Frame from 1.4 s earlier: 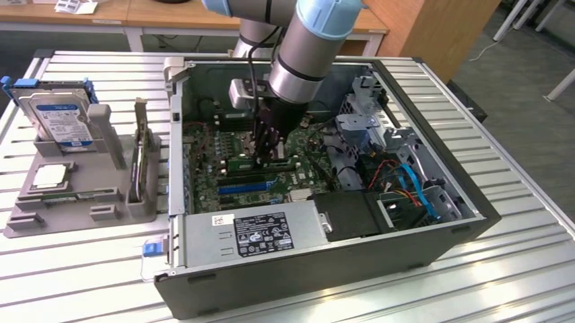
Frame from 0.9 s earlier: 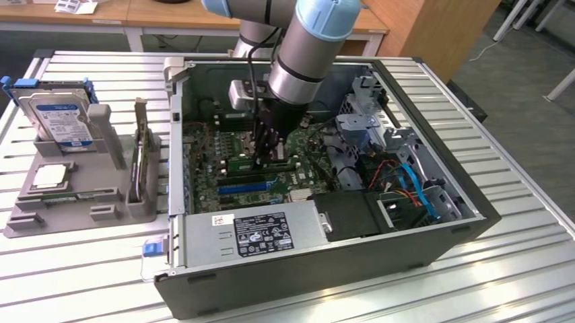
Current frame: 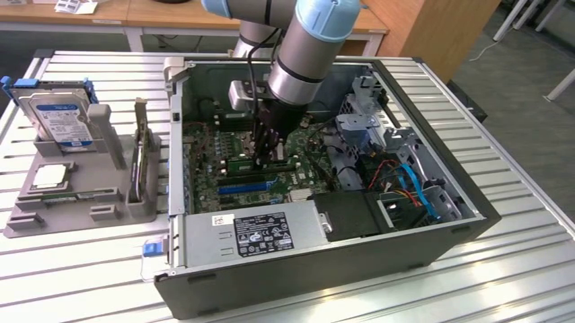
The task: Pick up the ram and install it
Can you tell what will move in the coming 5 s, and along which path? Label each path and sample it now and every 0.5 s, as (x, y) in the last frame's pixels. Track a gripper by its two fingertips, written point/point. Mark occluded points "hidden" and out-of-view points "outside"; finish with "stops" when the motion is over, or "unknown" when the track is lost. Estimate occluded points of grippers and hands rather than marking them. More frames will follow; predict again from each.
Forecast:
gripper: (248, 167)/(249, 168) (248, 167)/(249, 168) (248, 166)/(249, 169) (247, 163)/(250, 172) (248, 155)/(251, 165) (249, 147)/(251, 157) (254, 147)/(257, 157) (258, 143)/(261, 153) (261, 140)/(264, 149) (267, 136)/(270, 145) (268, 125)/(271, 134)

